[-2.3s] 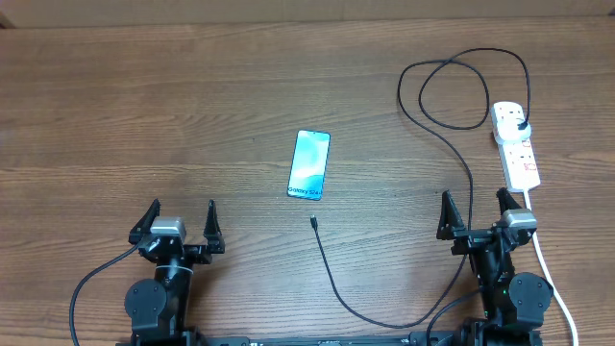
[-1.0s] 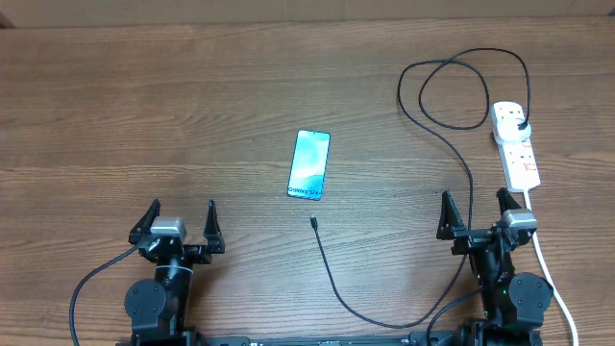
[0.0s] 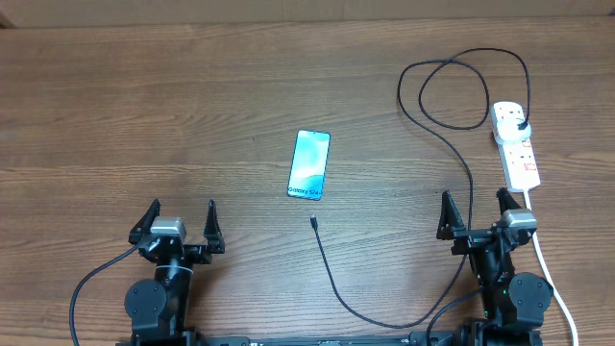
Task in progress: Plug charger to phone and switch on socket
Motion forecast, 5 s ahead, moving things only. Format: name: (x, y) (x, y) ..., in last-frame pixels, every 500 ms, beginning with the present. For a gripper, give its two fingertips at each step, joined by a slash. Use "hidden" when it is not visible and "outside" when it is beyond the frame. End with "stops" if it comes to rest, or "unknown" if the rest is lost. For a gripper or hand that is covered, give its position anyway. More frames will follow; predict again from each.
robot's left gripper: (160, 202)/(211, 202) (160, 202)/(211, 202) (160, 202)/(211, 202) (160, 202)/(211, 202) (160, 202)/(211, 202) (163, 202)/(214, 203) (166, 206)/(216, 204) (198, 170)/(243, 172) (283, 180)/(322, 191) (304, 181)/(332, 181) (295, 177)/(330, 176)

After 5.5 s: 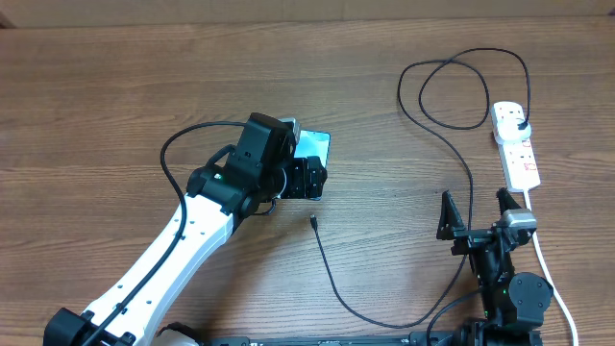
blue-screen smartphone: (308, 165) (308, 165) (308, 165) (308, 165) (308, 165) (307, 165) (300, 165) (294, 164) stops
robot's left gripper: (289, 174)/(325, 173) (282, 171)/(318, 170) (266, 146)/(316, 143) (287, 142)/(333, 151) (290, 158)/(331, 168) (292, 164)/(328, 168) (280, 169)/(322, 169) (266, 165)/(308, 163) (268, 164)/(309, 161) (268, 163)/(309, 157) (269, 159)/(310, 152)

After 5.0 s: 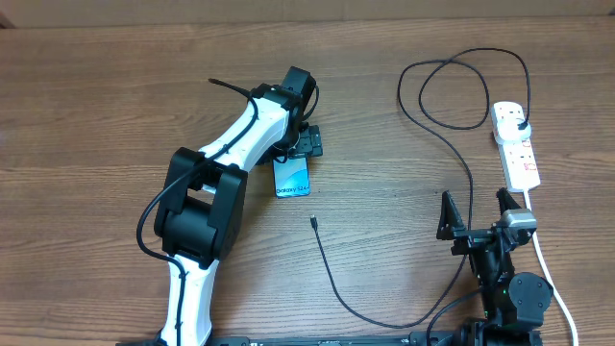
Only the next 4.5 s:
blue-screen smartphone: (290, 163) (290, 163) (290, 164) (288, 165) (286, 165) (293, 167) (300, 169) (308, 173) (319, 179) (330, 186)
robot's left gripper: (269, 159)/(310, 152) (269, 159)/(309, 152) (266, 165)/(307, 158) (266, 166)/(304, 157) (267, 165)/(305, 155) (270, 164)/(308, 156) (275, 163)/(305, 158) (308, 180)/(337, 176) (323, 186)/(348, 177) (321, 187)/(353, 174)
robot's right gripper: (446, 194)/(498, 190) (429, 203)/(476, 192) (472, 190)/(533, 179) (442, 170)/(482, 163) (417, 168)/(444, 177) (358, 184)/(384, 192) (324, 198)/(355, 205) (320, 192)/(351, 201) (320, 194)/(340, 200) (328, 195)/(336, 197)

